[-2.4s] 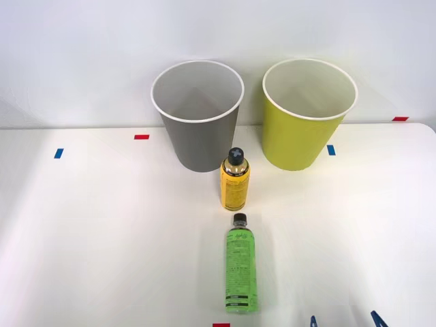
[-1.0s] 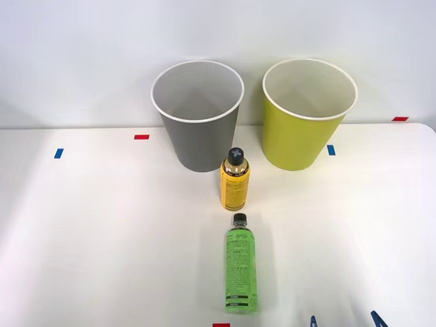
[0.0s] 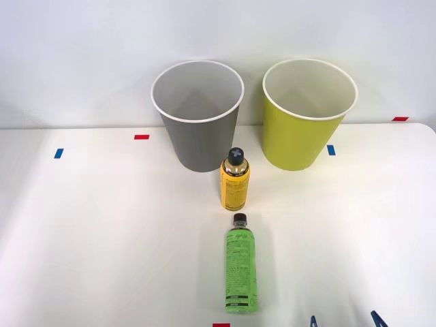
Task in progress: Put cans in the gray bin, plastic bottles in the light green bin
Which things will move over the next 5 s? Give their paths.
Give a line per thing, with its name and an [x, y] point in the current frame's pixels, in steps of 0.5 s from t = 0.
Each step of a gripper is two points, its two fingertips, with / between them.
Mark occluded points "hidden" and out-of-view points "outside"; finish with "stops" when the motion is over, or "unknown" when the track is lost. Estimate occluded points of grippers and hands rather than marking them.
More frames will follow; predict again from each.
robot's right gripper: [316, 320]/[371, 315] [317, 314]/[372, 307] [307, 284]/[358, 277] [295, 275]/[344, 273] [279, 248]/[325, 254] [262, 247]/[307, 259] [247, 243]/[291, 245] [236, 255]/[282, 256] [223, 252]/[268, 254] [219, 254]/[264, 256] [220, 256]/[265, 258]

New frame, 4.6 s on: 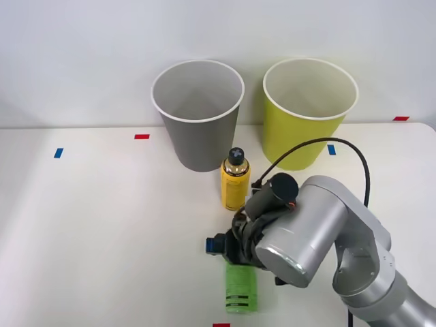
green-labeled plastic bottle: [241, 266] [241, 266] [241, 266] [241, 266] [242, 267] [250, 264] [269, 243] [291, 203] [312, 136] [316, 64] [323, 18]
robot's right gripper: [217, 252]/[261, 254] [219, 256]/[264, 258] [217, 255]/[261, 258] [218, 253]/[261, 256] [234, 254]/[246, 255] [240, 249]/[248, 249] [265, 228]/[273, 226] [284, 184]/[294, 183] [301, 119]/[312, 119] [307, 42]/[317, 44] outside

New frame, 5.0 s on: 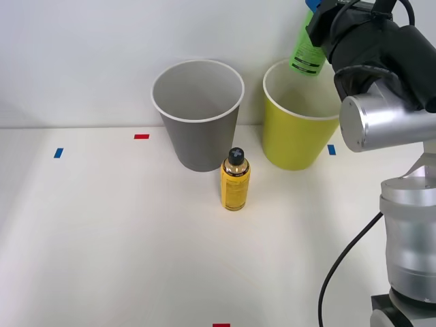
green-labeled plastic bottle: [323, 18] [329, 20] [322, 52] [313, 92] [296, 133] [299, 127] stops
robot's right gripper: outside outside outside [305, 6]/[354, 8] [311, 42]/[359, 41] [319, 72]/[372, 65] [329, 126]/[383, 118] [333, 166]/[385, 162] [332, 194]/[384, 195] [327, 204]/[378, 207] [319, 228]/[371, 227]

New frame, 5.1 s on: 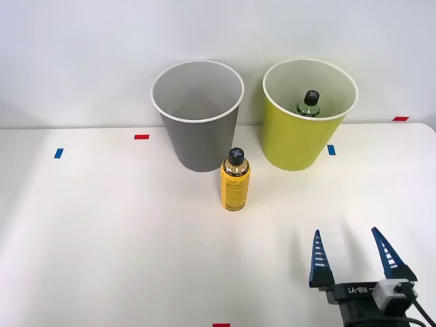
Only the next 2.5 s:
robot's right gripper: [320, 232]/[372, 230] [321, 273]/[375, 269] [315, 298]/[368, 293] [308, 307]/[362, 302] stops

